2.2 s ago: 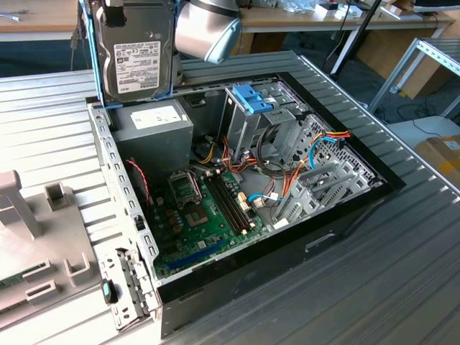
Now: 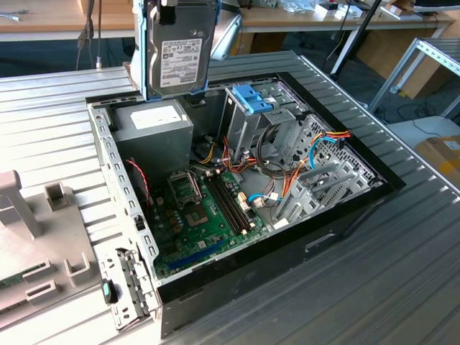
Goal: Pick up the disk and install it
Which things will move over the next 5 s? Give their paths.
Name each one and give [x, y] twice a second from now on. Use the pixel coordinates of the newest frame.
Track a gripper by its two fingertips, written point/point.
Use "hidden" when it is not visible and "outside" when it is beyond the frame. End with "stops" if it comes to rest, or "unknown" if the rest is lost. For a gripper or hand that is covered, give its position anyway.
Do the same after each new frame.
hard disk in blue caddy: [178, 45] [188, 44] [194, 45] [197, 48] [200, 50] [201, 52] [202, 54] [203, 55] stops
gripper: [159, 14]/[168, 25] [170, 14]/[178, 24] [174, 14]/[183, 24] [177, 18]/[187, 28] [180, 21]/[189, 31] [181, 22]/[190, 32] [182, 23]/[191, 33] [183, 24]/[192, 35] stops

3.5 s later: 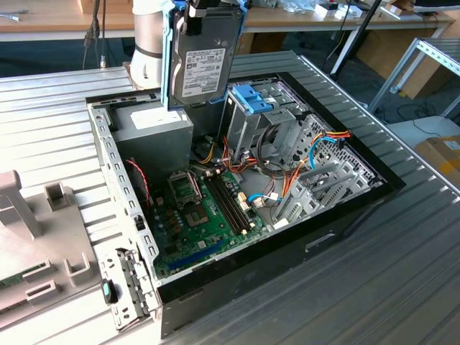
hard disk in blue caddy: [203, 55] [204, 56] [204, 56] [205, 56] [205, 57] [205, 58] [206, 58] [207, 58] [208, 59] [210, 59] [214, 59]
gripper: [183, 24]/[192, 35] [183, 25]/[193, 36] [183, 25]/[193, 36] [184, 26]/[194, 37] [185, 27]/[194, 37] [185, 27]/[195, 38] [185, 27]/[195, 38] [185, 28]/[195, 38] [189, 28]/[199, 38] [191, 29]/[200, 40] [196, 29]/[206, 39]

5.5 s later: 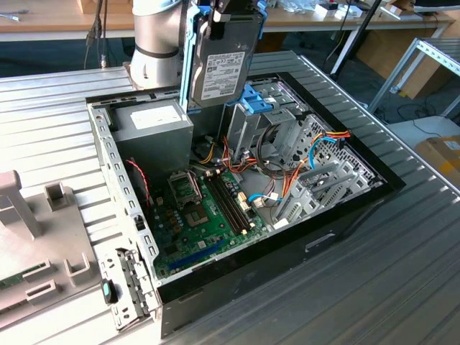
hard disk in blue caddy: [222, 58] [224, 58] [225, 58] [227, 60] [231, 62] [233, 65] [236, 68] [239, 70] [241, 74] [244, 78] [247, 81]
gripper: [206, 28]/[216, 39] [207, 28]/[217, 38] [208, 28]/[218, 38] [210, 28]/[220, 38] [215, 32]/[225, 43] [220, 38]/[231, 49] [221, 38]/[231, 49] [223, 41]/[234, 52] [228, 46]/[239, 57] [228, 46]/[240, 58] [231, 50]/[243, 62]

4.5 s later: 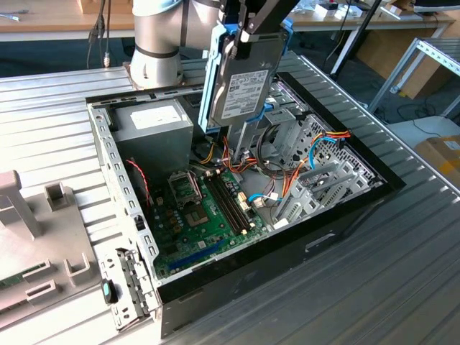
hard disk in blue caddy: [244, 78] [247, 81] [250, 84] [252, 87] [254, 88] [254, 88] [260, 88] [266, 89] [272, 93] [278, 97] [286, 104]
gripper: [228, 46]/[240, 58] [231, 50]/[243, 62] [235, 53]/[247, 65] [238, 57]/[250, 69] [239, 57]/[251, 70] [240, 57]/[252, 70] [248, 56]/[260, 69] [251, 56]/[263, 68] [259, 59]/[271, 71] [268, 66]/[281, 79] [275, 73]/[289, 86]

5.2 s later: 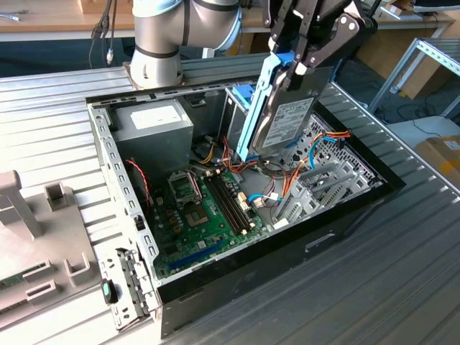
hard disk in blue caddy: [287, 106] [290, 108] [292, 111] [293, 112] [294, 113] [294, 113] [296, 113] [300, 115] [309, 122] [316, 124] [322, 127]
gripper: [276, 75]/[290, 88] [279, 77]/[293, 91] [280, 79]/[295, 93] [282, 80]/[296, 94] [282, 81]/[297, 95] [282, 81]/[297, 95] [285, 81]/[300, 94] [289, 82]/[304, 96] [299, 88]/[315, 102] [309, 91]/[325, 105] [318, 96]/[333, 110]

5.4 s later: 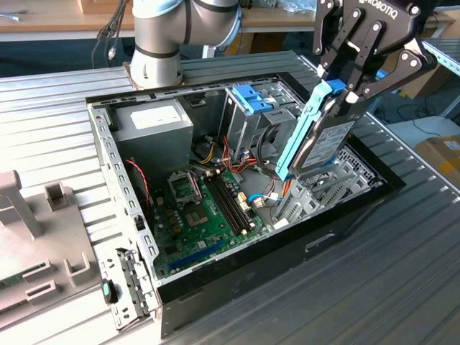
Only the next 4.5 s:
hard disk in blue caddy: [327, 129] [335, 128] [342, 127] [347, 127] [348, 127] [349, 130] [350, 133] [350, 136] [347, 138] [345, 142]
gripper: [322, 98]/[336, 112] [331, 98]/[346, 112] [341, 97]/[355, 110] [347, 96]/[362, 109] [348, 98]/[362, 111] [350, 98]/[365, 111] [352, 104]/[366, 117] [350, 109]/[364, 122] [348, 109]/[362, 122] [346, 113]/[360, 125]

